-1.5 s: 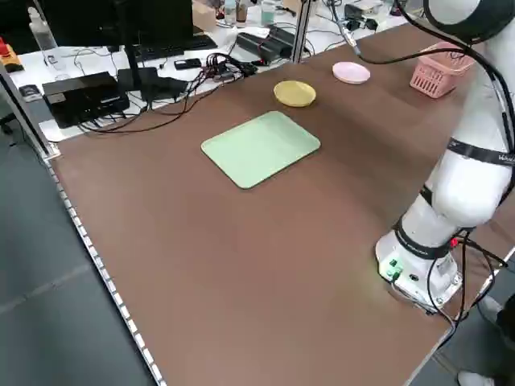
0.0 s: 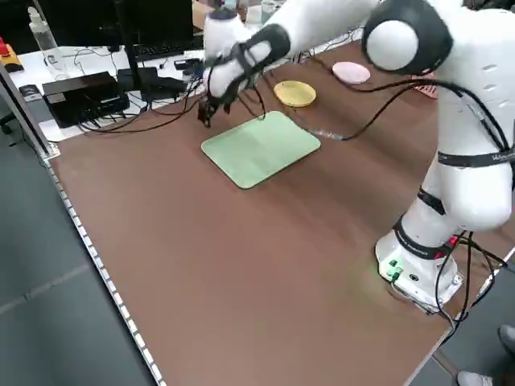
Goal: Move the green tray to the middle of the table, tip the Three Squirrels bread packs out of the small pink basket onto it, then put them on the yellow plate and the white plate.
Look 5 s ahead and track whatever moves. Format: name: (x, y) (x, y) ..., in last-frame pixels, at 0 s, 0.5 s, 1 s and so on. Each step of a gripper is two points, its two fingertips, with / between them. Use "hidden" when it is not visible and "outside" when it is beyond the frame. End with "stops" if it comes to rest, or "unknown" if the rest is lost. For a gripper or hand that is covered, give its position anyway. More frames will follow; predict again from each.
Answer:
green tray: (261, 150) (262, 149) (263, 148) (278, 152) (302, 158) (329, 148) (358, 133) (375, 125) stops
left gripper: (207, 127)/(228, 113) (211, 143)/(225, 133) (216, 159)/(222, 153) (231, 168)/(235, 164) (254, 172)/(258, 168) (284, 159)/(289, 155) (316, 142)/(321, 138) (324, 120)/(332, 115) (294, 89)/(312, 82) (277, 65)/(299, 57) (267, 46)/(290, 37)

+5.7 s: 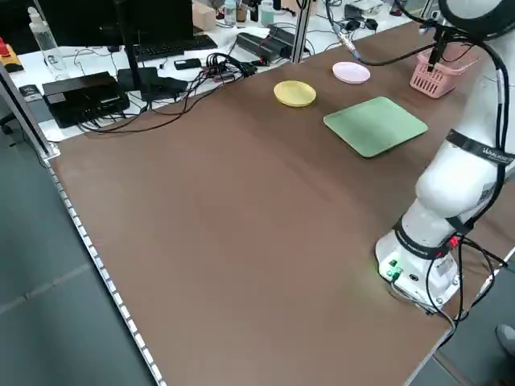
pink basket: (443, 70) (442, 71) (439, 66) (434, 56) (428, 45) (415, 56) (402, 72) (388, 88) (389, 85) (389, 82) (384, 87)
left gripper: (254, 20)/(278, 10) (253, 20)/(276, 8) (248, 20)/(272, 9) (243, 22)/(267, 11) (241, 22)/(265, 12) (241, 25)/(264, 15) (242, 28)/(265, 18) (242, 31)/(266, 21) stops
right gripper: (430, 71)/(439, 61) (433, 77)/(439, 70) (434, 73)/(438, 68) (434, 61)/(437, 57) (429, 42)/(432, 39) (418, 49)/(422, 45) (406, 62)/(410, 58) (394, 75)/(398, 70) (397, 68)/(400, 64) stops

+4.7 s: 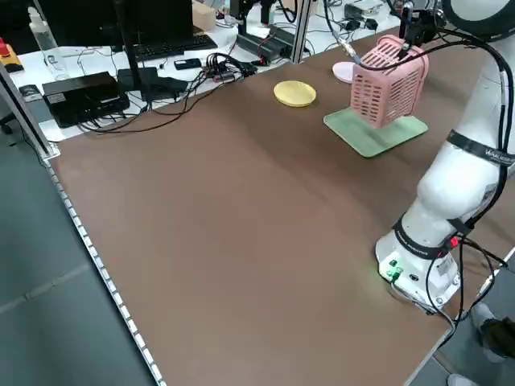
pink basket: (389, 81) (380, 92) (375, 97) (372, 99) (372, 101) (374, 101) (375, 100) (376, 100) (373, 93) (369, 84) (365, 77)
left gripper: (242, 34)/(266, 24) (243, 35)/(267, 25) (245, 35)/(268, 25) (247, 35)/(270, 25) (248, 35)/(271, 24) (249, 36)/(271, 25) (249, 36)/(272, 26) (249, 36)/(272, 26) (254, 31)/(277, 23) (259, 25)/(284, 20) (266, 22)/(292, 18)
right gripper: (400, 59)/(403, 55) (395, 68)/(397, 63) (393, 74)/(394, 68) (393, 76)/(393, 70) (394, 77)/(394, 70) (398, 76)/(397, 70) (401, 75)/(399, 69) (404, 72)/(400, 66) (402, 64)/(399, 59) (400, 55)/(397, 50) (396, 49)/(395, 44)

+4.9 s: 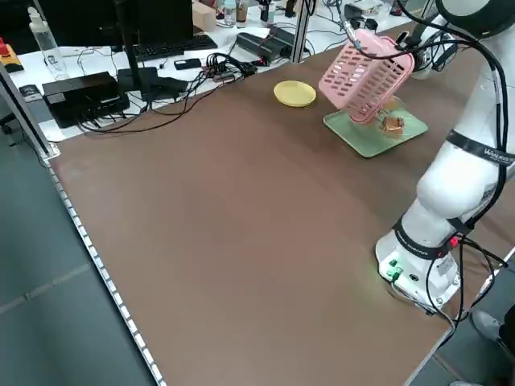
pink basket: (366, 76) (361, 82) (357, 87) (354, 88) (352, 89) (350, 89) (349, 87) (352, 80) (362, 70) (376, 57) (389, 44)
left gripper: (264, 21)/(290, 17) (274, 25)/(300, 21) (284, 28)/(310, 26) (287, 32)/(312, 30) (288, 36)/(313, 33) (289, 38)/(314, 36) (292, 38)/(317, 36) (288, 43)/(312, 40) (291, 57)/(314, 53) (300, 78)/(322, 71) (310, 98)/(329, 90)
right gripper: (398, 48)/(396, 43) (391, 53)/(390, 48) (385, 57)/(383, 52) (382, 59)/(380, 54) (380, 60)/(378, 55) (378, 61)/(376, 56) (376, 59)/(374, 54) (380, 50)/(378, 46) (388, 38)/(387, 34) (398, 26)/(399, 22) (408, 14)/(410, 10)

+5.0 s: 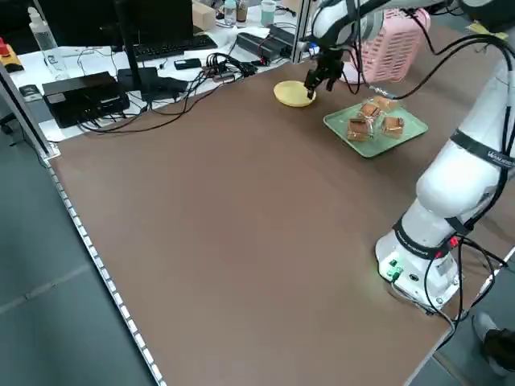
pink basket: (389, 44) (403, 56) (418, 59) (435, 60) (451, 62) stops
wrapped bread pack: (369, 112) (370, 112) (370, 112) (370, 113) (369, 113) (370, 113) (370, 113) (370, 113) (364, 115) (358, 116) (351, 118)
left gripper: (310, 98)/(329, 90) (329, 110)/(343, 99) (334, 115)/(348, 105) (337, 118)/(349, 110) (340, 122)/(351, 115) (346, 117)/(358, 112) (352, 111)/(366, 106) (359, 105)/(374, 101) (351, 107)/(367, 104) (342, 109)/(359, 106) (337, 109)/(354, 107)
right gripper: (408, 14)/(410, 10) (423, 32)/(426, 28) (434, 43)/(437, 39) (443, 51)/(447, 47) (452, 59)/(456, 55) outside outside outside outside outside outside

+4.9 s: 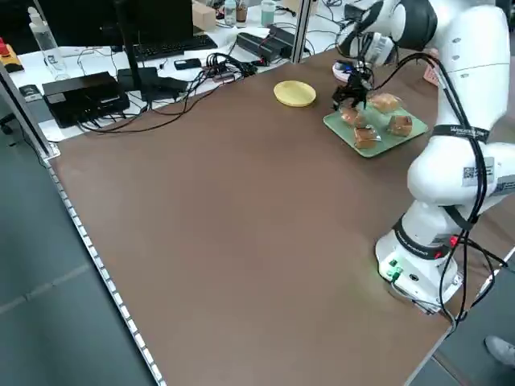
wrapped bread pack: (352, 117) (348, 118) (343, 119) stops
left gripper: (336, 110)/(353, 108) (342, 105)/(359, 104) (348, 100)/(365, 101) (357, 103)/(374, 105) (372, 125)/(389, 129) (371, 115)/(388, 118) (364, 100)/(382, 101) (335, 59)/(353, 60) (310, 27)/(328, 29) (301, 30)/(323, 31) (293, 32)/(317, 33)

